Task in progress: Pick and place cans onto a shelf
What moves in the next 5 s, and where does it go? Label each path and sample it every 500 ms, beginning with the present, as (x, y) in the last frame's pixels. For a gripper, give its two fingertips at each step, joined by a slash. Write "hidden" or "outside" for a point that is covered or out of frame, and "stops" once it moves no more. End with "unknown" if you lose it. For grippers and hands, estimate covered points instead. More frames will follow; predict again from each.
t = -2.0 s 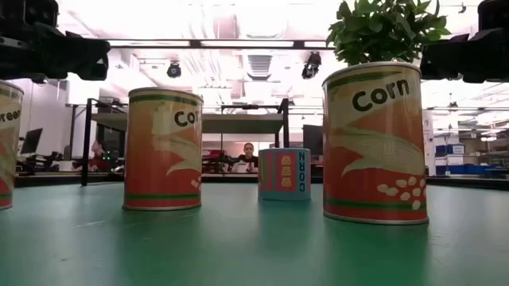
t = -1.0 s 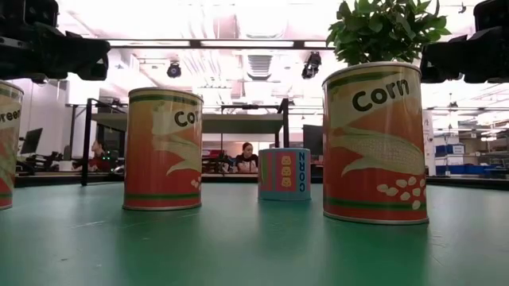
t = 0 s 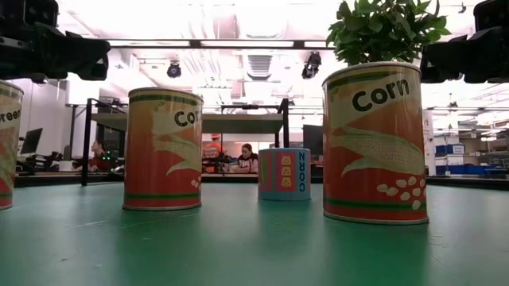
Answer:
robot's left gripper: (108, 48)/(108, 48) (108, 48)/(108, 48) (108, 48)/(108, 48) (108, 32)/(108, 32) outside outside outside outside (143, 4)/(143, 3) (160, 53)/(160, 37) (175, 65)/(177, 47)
robot's right gripper: (421, 64)/(421, 64) (421, 64)/(421, 64) (421, 64)/(421, 64) (411, 36)/(411, 36) (396, 45)/(396, 45) (395, 44)/(395, 44) (388, 17)/(388, 17) (378, 0)/(378, 0) outside (377, 3)/(377, 3) (376, 6)/(376, 6)

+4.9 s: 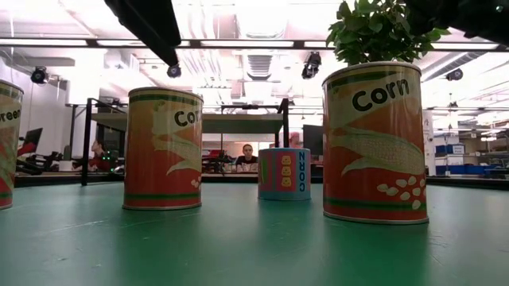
orange corn can: (163, 149) (163, 149) (163, 149) (163, 149) (176, 108) (189, 66) (183, 73) (181, 90) (181, 93) stops
robot's left gripper: (174, 64)/(176, 46) (178, 66)/(184, 47) (170, 99)/(169, 92) (167, 120)/(166, 119) (178, 69)/(169, 54) (192, 24)/(198, 19) (171, 68)/(186, 68) (179, 79)/(182, 76) (179, 85)/(183, 84) (179, 83)/(182, 82) (180, 66)/(187, 63)

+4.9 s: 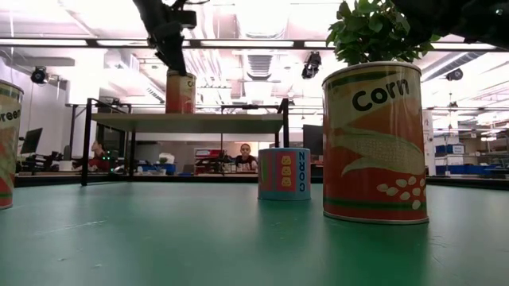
orange corn can: (181, 95) (181, 95) (181, 95) (181, 95) (180, 96) (177, 94) (173, 91) (173, 93) stops
robot's left gripper: (179, 74)/(184, 72) (177, 63)/(184, 58) (172, 69)/(173, 69) (166, 72)/(166, 72) (187, 67)/(187, 67) (176, 74)/(176, 74) (178, 63)/(178, 63) (179, 70)/(179, 70) (183, 66)/(185, 65) (173, 74)/(173, 74) (162, 73)/(162, 73)

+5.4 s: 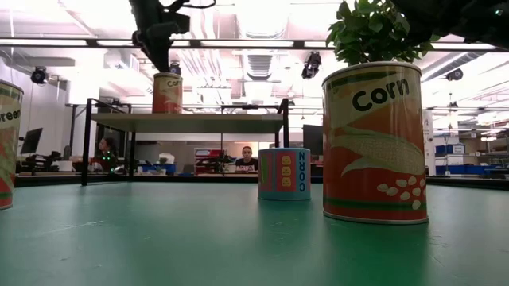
orange corn can: (167, 95) (156, 96) (154, 97) (150, 98) (149, 99) (148, 100) stops
robot's left gripper: (165, 77)/(165, 77) (161, 73)/(161, 73) (151, 76)/(151, 76) (156, 76)/(156, 76) (151, 77)/(151, 77) (152, 87)/(152, 87) (144, 86)/(144, 86) (147, 87)/(147, 87) (146, 87)/(146, 87) (162, 62)/(162, 62) outside
robot's right gripper: (375, 14)/(375, 15) (375, 14)/(375, 15) (375, 15)/(375, 15) (375, 16)/(375, 16) (375, 16)/(375, 16) (375, 17)/(375, 17) (375, 18)/(375, 18) (375, 18)/(375, 18) (375, 17)/(375, 17) (375, 17)/(375, 17) outside

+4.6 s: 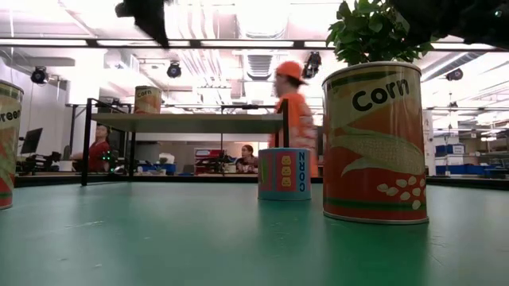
orange corn can: (375, 143) (375, 143) (375, 143) (375, 143) (375, 143) (375, 143) (375, 143) (373, 131) (340, 83) (256, 24) (204, 28)
robot's left gripper: (169, 45)/(169, 45) outside outside outside outside outside outside outside outside outside outside
robot's right gripper: (374, 13)/(374, 13) outside outside outside (424, 14)/(413, 25) (470, 65)/(413, 93) (461, 129)/(392, 136) (389, 122)/(349, 134) (337, 49)/(320, 80) outside/(228, 16) (189, 24)/(199, 36)

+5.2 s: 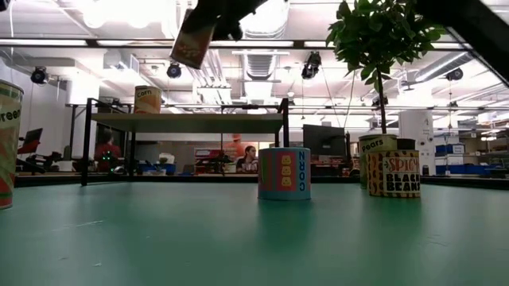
orange corn can: (193, 40) (194, 60) (194, 80) (195, 92) (195, 92) (195, 92) (195, 92) (196, 92) (185, 95) stops
robot's left gripper: outside outside outside outside outside (184, 7)/(184, 7) (208, 35)/(208, 35) (204, 77)/(204, 77) (195, 75)/(195, 75) (195, 68)/(195, 68) (188, 70)/(188, 70)
robot's right gripper: (179, 33)/(190, 43) (174, 56)/(186, 64) (176, 77)/(190, 81) (179, 58)/(193, 63) (216, 16)/(217, 23) (244, 40)/(244, 40) (276, 12)/(276, 12) outside (312, 0)/(311, 0) stops

